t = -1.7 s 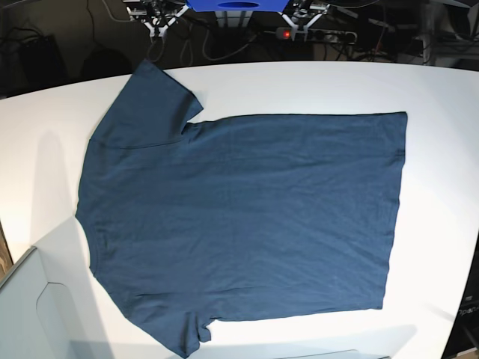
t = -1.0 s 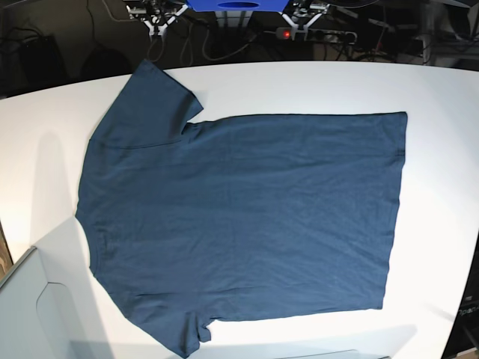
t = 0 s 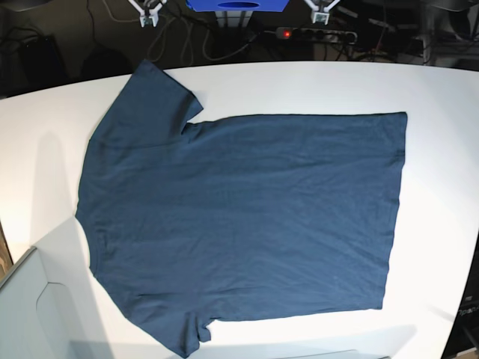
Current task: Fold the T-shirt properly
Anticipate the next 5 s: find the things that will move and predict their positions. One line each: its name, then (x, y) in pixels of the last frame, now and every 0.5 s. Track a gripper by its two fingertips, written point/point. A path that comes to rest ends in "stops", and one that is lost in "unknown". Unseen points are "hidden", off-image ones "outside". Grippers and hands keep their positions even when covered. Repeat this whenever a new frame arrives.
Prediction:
robot's left gripper: (317, 0)/(317, 0) (328, 9)/(328, 9) (371, 49)/(368, 49) (405, 77)/(392, 77) (446, 105)/(429, 112) (430, 113)/(415, 119) (422, 112)/(406, 118) (408, 118)/(405, 119) stops
robot's right gripper: (154, 3)/(153, 3) (142, 14)/(141, 15) (132, 43)/(131, 44) (150, 53)/(118, 63) (149, 68)/(117, 78) (149, 68)/(117, 78) (149, 68)/(117, 78) (148, 71)/(116, 81) (150, 90)/(115, 99) (149, 90)/(116, 99) (152, 91)/(124, 100)

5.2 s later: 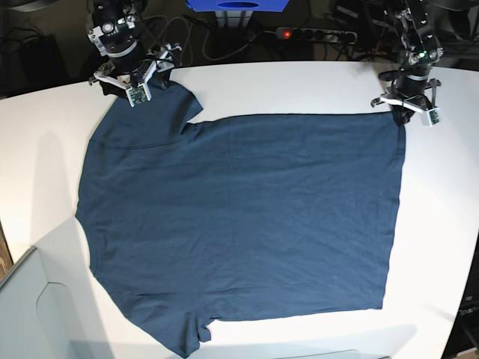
dark blue T-shirt: (230, 212) (231, 212) (238, 210) (246, 206) (248, 212) (247, 228) (246, 240) stops
robot's left gripper: (408, 118)/(407, 118) (408, 116)/(408, 116) (416, 113)/(415, 113) (427, 110)/(427, 110) (431, 124)/(430, 125) (434, 162)/(433, 162) (436, 189)/(435, 189) (433, 198)/(433, 199) (431, 203)/(430, 203) (440, 202)/(423, 211) (434, 179)/(416, 188)
robot's right gripper: (153, 94)/(125, 102) (151, 95)/(133, 100) (136, 98)/(134, 98) (126, 110)/(124, 110) (123, 146)/(121, 146) (125, 190)/(123, 191) (124, 226)/(123, 226) (125, 245)/(123, 245) (139, 247)/(137, 248) (141, 244)/(119, 250) (119, 214)/(91, 221)

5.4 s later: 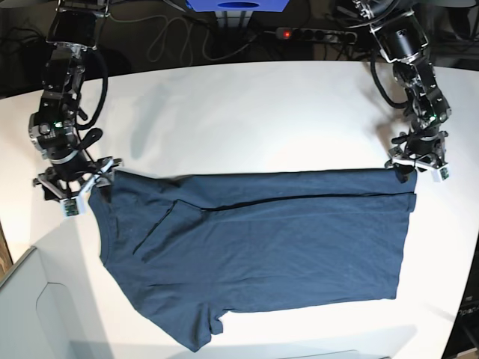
dark blue T-shirt: (246, 242) (246, 242) (244, 241) (243, 233) (251, 233) (249, 230) (237, 212) (228, 191) (226, 170) (226, 157) (226, 156)
robot's left gripper: (426, 171)/(410, 180) (416, 174)/(416, 174) (417, 173)/(417, 174) (422, 167)/(421, 167) (437, 193)/(436, 194) (434, 186)/(433, 187) (422, 160)/(421, 160) (409, 120)/(408, 120) (404, 91)/(402, 91) (410, 81)/(409, 82) (406, 76)/(404, 77)
robot's right gripper: (99, 208)/(70, 212) (103, 190)/(81, 194) (91, 188)/(90, 188) (79, 188)/(78, 189) (75, 239)/(74, 240) (83, 231)/(81, 232) (78, 190)/(76, 190) (60, 144)/(59, 144) (61, 121)/(59, 122) (52, 113)/(51, 114) (53, 112)/(50, 113)

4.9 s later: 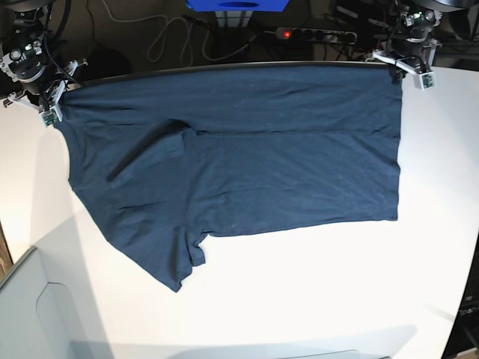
dark blue T-shirt: (226, 156) (226, 156) (226, 156) (226, 156) (226, 156) (226, 156) (226, 156) (226, 156) (226, 156) (226, 148) (226, 138)
robot's left gripper: (406, 77)/(405, 78) (431, 80)/(413, 86) (456, 147)/(438, 156) (429, 214)/(412, 222) (413, 213)/(396, 220) (401, 218)/(391, 221) (397, 218)/(396, 218) (396, 216)/(396, 217) (396, 216)/(396, 216) (398, 218)/(398, 218) (419, 212)/(419, 212)
robot's right gripper: (52, 112)/(51, 113) (51, 111)/(28, 119) (57, 162)/(32, 168) (65, 177)/(40, 183) (65, 173)/(40, 179) (73, 208)/(48, 214) (125, 248)/(103, 253) (119, 254)/(98, 255) (114, 245)/(101, 246) (105, 248)/(104, 249) (88, 229)/(86, 230)

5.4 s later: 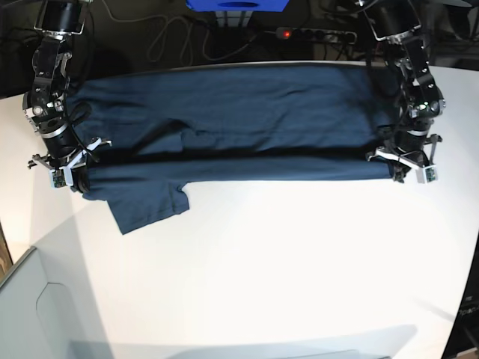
robot's left gripper: (405, 180)/(405, 180) (411, 159)/(410, 159) (415, 154)/(402, 160) (416, 155)/(402, 161) (405, 157)/(404, 158) stops
robot's right gripper: (78, 196)/(76, 197) (78, 180)/(77, 181) (85, 190)/(65, 194) (86, 191)/(66, 195) (84, 193)/(64, 197) (107, 222)/(88, 225) (126, 229)/(102, 233) (120, 221)/(115, 222) (114, 238)/(113, 239) (128, 228)/(104, 232) (138, 221)/(114, 225)

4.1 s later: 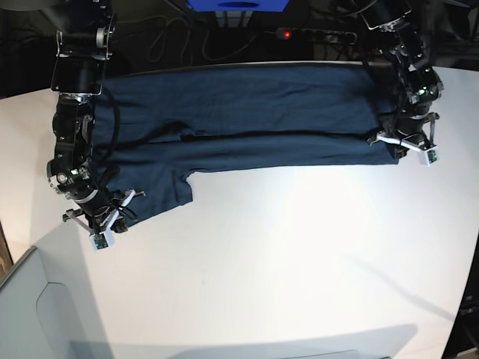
robot's left gripper: (406, 157)/(405, 157) (406, 157)/(405, 158) (406, 157)/(405, 158) (406, 158)/(405, 158) (407, 157)/(406, 158) (412, 161)/(411, 161) (413, 150)/(412, 150) (408, 131)/(407, 131) (409, 131)/(408, 131) (409, 130)/(408, 131) (405, 124)/(404, 124)
robot's right gripper: (115, 236)/(114, 236) (131, 228)/(106, 232) (134, 221)/(118, 224) (119, 223)/(117, 223) (118, 174)/(116, 175) (109, 137)/(108, 137) (95, 132)/(93, 132) (98, 127)/(97, 128) (88, 129)/(86, 129) (91, 140)/(89, 140) (98, 143)/(77, 151)

